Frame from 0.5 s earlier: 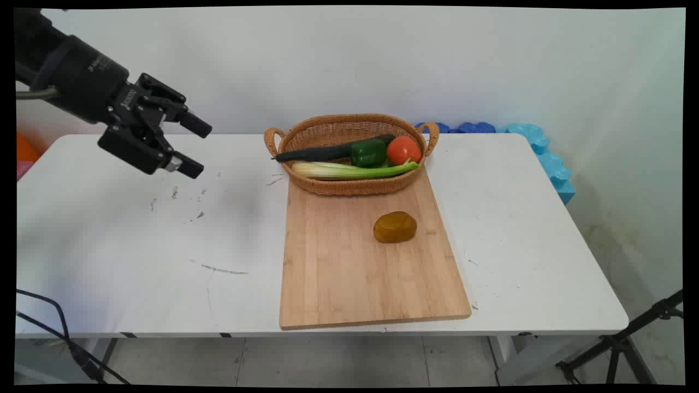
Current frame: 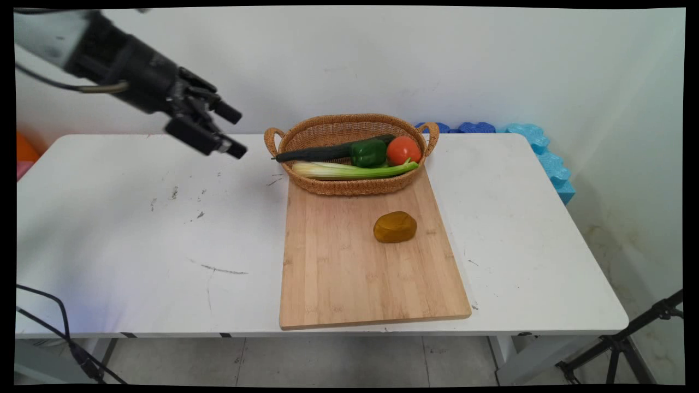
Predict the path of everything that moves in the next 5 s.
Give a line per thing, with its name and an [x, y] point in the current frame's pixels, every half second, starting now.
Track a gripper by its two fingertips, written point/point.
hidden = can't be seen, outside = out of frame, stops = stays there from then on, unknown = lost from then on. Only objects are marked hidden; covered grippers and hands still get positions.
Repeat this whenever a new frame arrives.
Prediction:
long dark green cucumber: [334, 151] [334, 151] [334, 151] [334, 151] [334, 151] [334, 151] [334, 151] [336, 147] [341, 125] [347, 104] [351, 124]
green bell pepper: [368, 153] [368, 153] [368, 153] [368, 153] [368, 153] [368, 153] [368, 153] [368, 152] [366, 150] [352, 143] [352, 143]
black robot gripper: [244, 152]/[239, 118] [281, 140]/[277, 121] [315, 131]/[311, 124] [328, 138]/[326, 130] [339, 145]/[338, 136] [344, 153]/[342, 142] [343, 156]/[342, 145] [342, 150]/[341, 143] [346, 126]/[345, 119] [349, 108]/[349, 99] [344, 129]/[348, 117]

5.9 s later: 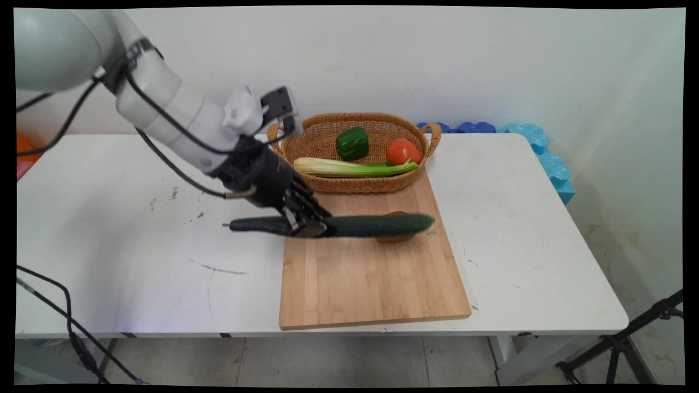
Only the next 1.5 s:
long dark green cucumber: [331, 226] [335, 254] [340, 265] [345, 272]
black robot gripper: [320, 234]/[330, 219] [323, 263]/[333, 247] [332, 277]/[337, 252] [344, 288]/[341, 251]

